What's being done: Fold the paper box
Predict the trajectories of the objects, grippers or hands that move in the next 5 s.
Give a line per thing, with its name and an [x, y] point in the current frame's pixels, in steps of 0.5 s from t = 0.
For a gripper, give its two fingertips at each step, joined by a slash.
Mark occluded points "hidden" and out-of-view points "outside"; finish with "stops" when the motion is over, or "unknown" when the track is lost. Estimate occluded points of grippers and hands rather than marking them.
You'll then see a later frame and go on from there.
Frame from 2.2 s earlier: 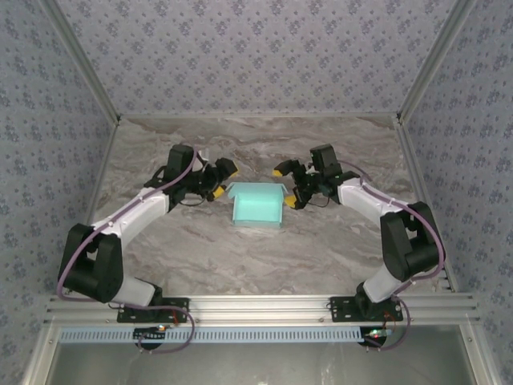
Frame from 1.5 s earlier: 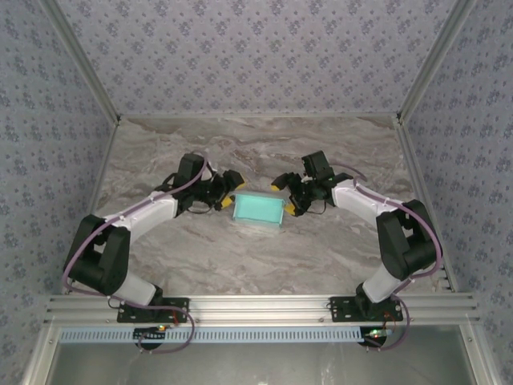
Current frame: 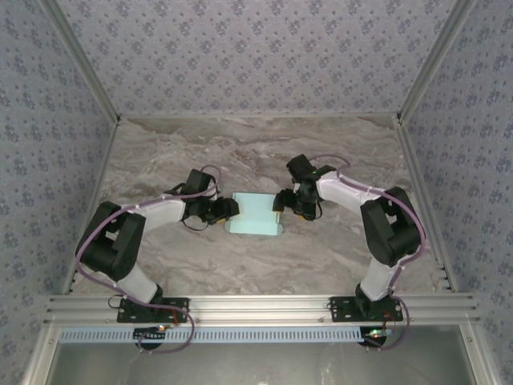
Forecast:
mint green paper box: [256, 214] [257, 212] [259, 208] [260, 205] [259, 204] [259, 203] [260, 202] [261, 201] [262, 199] [265, 198] [268, 197]
robot's left gripper: [227, 217]/[238, 213] [232, 217]/[239, 212] [235, 213]/[239, 210] [236, 210]/[239, 208] [236, 210]/[238, 207] [234, 210]/[237, 207] [222, 204]/[231, 198] [232, 189]/[250, 211] [246, 192]/[253, 212] [252, 185]/[259, 206] [250, 191]/[254, 204]
robot's right gripper: [278, 211]/[299, 217] [286, 203]/[307, 208] [275, 205]/[289, 216] [279, 194]/[292, 206] [273, 197]/[284, 208] [267, 197]/[275, 205] [266, 195]/[272, 201] [269, 194]/[274, 204] [273, 193]/[277, 204] [278, 188]/[281, 199] [277, 189]/[281, 202]

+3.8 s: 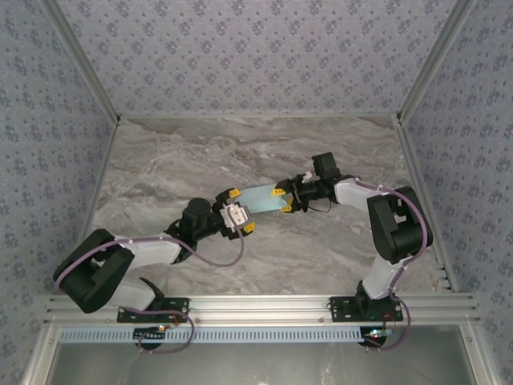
mint green paper box: [261, 200] [264, 199] [267, 198] [269, 199] [268, 206] [267, 215] stops
robot's left gripper: [241, 195]/[253, 221] [251, 185]/[258, 205] [250, 190]/[256, 209] [249, 195]/[252, 206] [252, 205]/[254, 217] [250, 210]/[251, 223] [248, 196]/[253, 225] [220, 188]/[244, 205] [235, 202]/[247, 211] [239, 202]/[247, 208] [242, 205]/[243, 205]
robot's right gripper: [272, 194]/[276, 205] [277, 189]/[280, 199] [277, 190]/[281, 201] [277, 190]/[286, 211] [302, 187]/[317, 205] [312, 183]/[332, 193] [292, 206]/[313, 199] [292, 209]/[307, 203] [287, 202]/[296, 198] [289, 204]/[297, 201] [292, 203]/[296, 202]

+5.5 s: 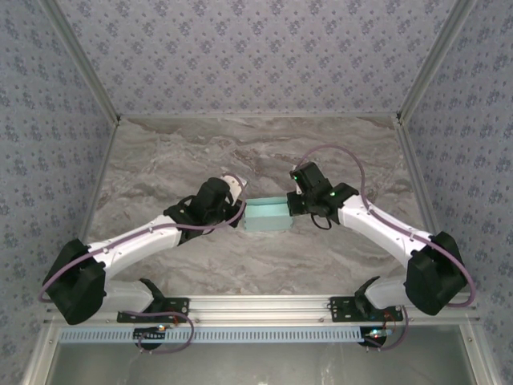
mint green paper box: [268, 214] [271, 213] [272, 212] [272, 214] [272, 215] [270, 213] [269, 212] [269, 212] [270, 212] [273, 209] [278, 204]
robot's right gripper: [292, 202]/[294, 202] [294, 201]/[296, 201] [296, 201]/[298, 201] [296, 200]/[299, 200] [292, 199]/[294, 199] [291, 199]/[293, 199] [292, 199]/[294, 199] [292, 199]/[294, 199] [292, 199]/[294, 199] [287, 199]/[303, 198] [284, 223]/[299, 196]

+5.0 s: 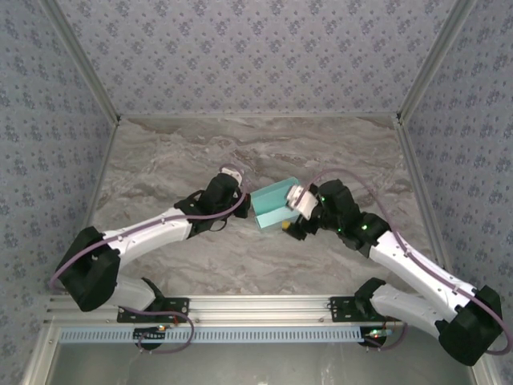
mint green paper box: [278, 204] [280, 205] [282, 205] [284, 209] [286, 205] [289, 199] [288, 195] [284, 195] [279, 196] [270, 195] [269, 195]
robot's left gripper: [248, 199]/[248, 199] [252, 197]/[252, 197] [254, 199]/[254, 199] [256, 200]/[256, 200] [257, 199]/[257, 199] [259, 199]/[259, 199] [264, 204]/[264, 204] [261, 197]/[272, 206] [241, 166]/[265, 172] [239, 180]/[259, 178] [225, 181]/[243, 177]
robot's right gripper: [284, 222]/[299, 195] [290, 238]/[283, 207] [284, 218]/[279, 188] [282, 217]/[276, 187] [285, 227]/[279, 197] [283, 216]/[279, 186] [284, 214]/[281, 184] [285, 210]/[285, 179] [300, 178]/[326, 163] [304, 199]/[319, 207] [276, 185]/[284, 187]

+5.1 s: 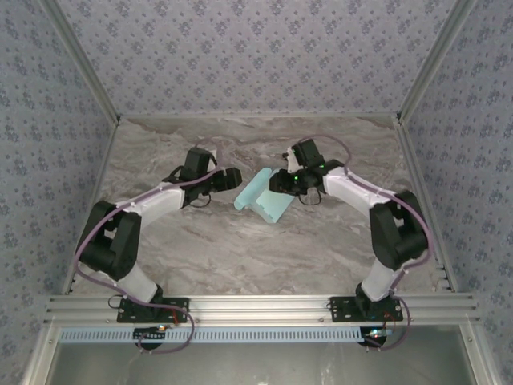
mint green paper box: [269, 195] [271, 200] [272, 201] [269, 206] [266, 211] [264, 213] [263, 215] [258, 210] [253, 205] [252, 201] [256, 199]
robot's left gripper: [221, 182]/[239, 177] [223, 182]/[241, 177] [221, 188]/[239, 184] [229, 205]/[245, 202] [234, 214]/[245, 209] [227, 206]/[238, 201] [223, 210]/[234, 206] [231, 205]/[232, 205] [227, 193]/[227, 193] [226, 184]/[226, 184] [233, 177]/[233, 177]
robot's right gripper: [270, 187]/[278, 189] [259, 183]/[266, 184] [256, 186]/[265, 187] [289, 171]/[301, 170] [280, 188]/[289, 188] [279, 191]/[290, 192] [277, 190]/[285, 190] [273, 192]/[275, 192] [270, 182]/[271, 182] [267, 183]/[270, 183] [272, 173]/[286, 169]

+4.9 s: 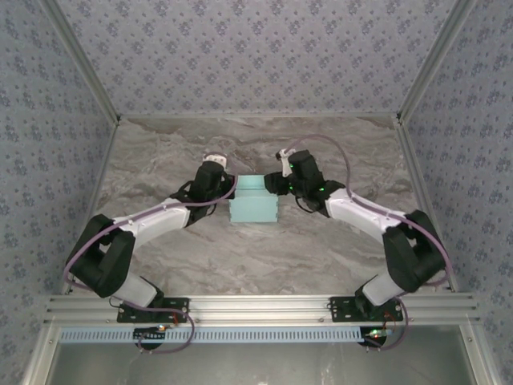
mint green paper box: [254, 199] [262, 197] [264, 201] [263, 206] [263, 204] [263, 200] stops
robot's left gripper: [230, 178]/[230, 178] [240, 173]/[240, 173] [245, 176]/[245, 176] [245, 178]/[245, 178] [241, 183]/[241, 183] [236, 189]/[236, 189] [229, 185]/[239, 184] [229, 189]/[238, 185] [234, 190]/[239, 188] stops
robot's right gripper: [267, 178]/[278, 175] [293, 169]/[317, 163] [279, 211]/[293, 188] [265, 222]/[270, 191] [265, 212]/[270, 187] [265, 199]/[275, 178] [266, 192]/[279, 174] [265, 191]/[279, 175] [265, 191]/[279, 176] [269, 185]/[288, 174] [288, 166]/[302, 170]

